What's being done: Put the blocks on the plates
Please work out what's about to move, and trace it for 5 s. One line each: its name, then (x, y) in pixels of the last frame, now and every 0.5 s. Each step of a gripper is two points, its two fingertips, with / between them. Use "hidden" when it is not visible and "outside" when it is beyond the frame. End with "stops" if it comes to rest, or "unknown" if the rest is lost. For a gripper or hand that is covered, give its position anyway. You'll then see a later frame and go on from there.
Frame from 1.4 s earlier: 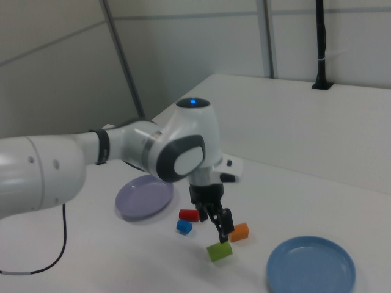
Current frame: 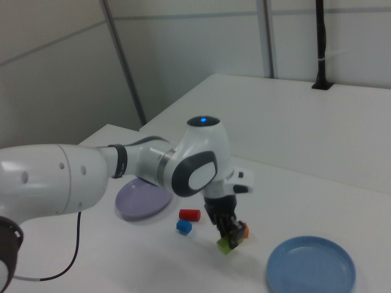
green block: (230, 243) (268, 248) (302, 265) (334, 284) (332, 284) (329, 283) stops
orange block: (238, 232) (238, 232) (238, 232) (238, 232) (238, 233) (238, 233) (248, 238) (270, 248) (293, 258) (297, 263) (298, 264)
gripper: (233, 247)/(226, 241) (273, 240)/(262, 235) (315, 262)/(302, 257) (327, 267)/(296, 257) (285, 248)/(260, 232) (245, 238)/(232, 222) (242, 239)/(237, 232) (272, 230)/(264, 223) (301, 262)/(292, 254) (308, 263)/(286, 243) (243, 229)/(222, 213)

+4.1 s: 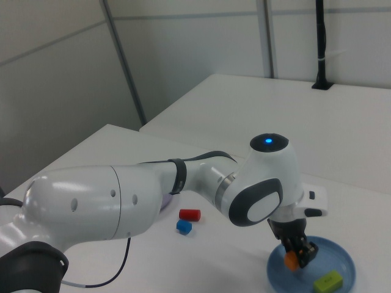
small blue block: (184, 226) (184, 226) (184, 226) (184, 226) (184, 226) (182, 226) (180, 226) (162, 207) (148, 193) (150, 202) (150, 203)
gripper: (303, 264)/(292, 255) (306, 261)/(281, 240) (236, 225)/(215, 211) (205, 224)/(181, 215) (191, 231)/(167, 224) (190, 232)/(176, 228) (187, 231)/(173, 227) (185, 213)/(175, 211) (150, 197)/(140, 195) (153, 201)/(135, 196) (182, 198)/(158, 195)

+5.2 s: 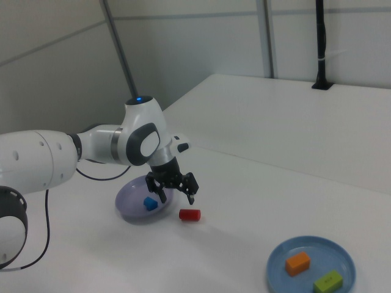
red cylinder block: (189, 215) (191, 215) (196, 214) (197, 214) (196, 213) (191, 205) (186, 197) (168, 196) (154, 194) (158, 191) (161, 189)
gripper: (191, 203)/(166, 201) (201, 217)/(176, 216) (199, 221)/(186, 220) (204, 217)/(182, 217) (213, 213)/(187, 214) (210, 215)/(192, 216) (199, 202)/(182, 201) (164, 194)/(149, 192) (162, 196)/(143, 193) (166, 187)/(146, 182) (175, 183)/(155, 176)

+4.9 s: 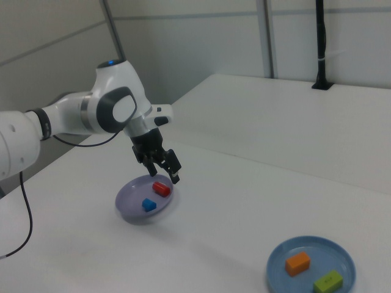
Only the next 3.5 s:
gripper: (176, 182)/(156, 175) (182, 177)/(160, 166) (188, 187)/(165, 171) (189, 188)/(167, 173) (190, 188)/(168, 172) (191, 188)/(168, 173) (188, 187)/(164, 174) (185, 175)/(160, 164)

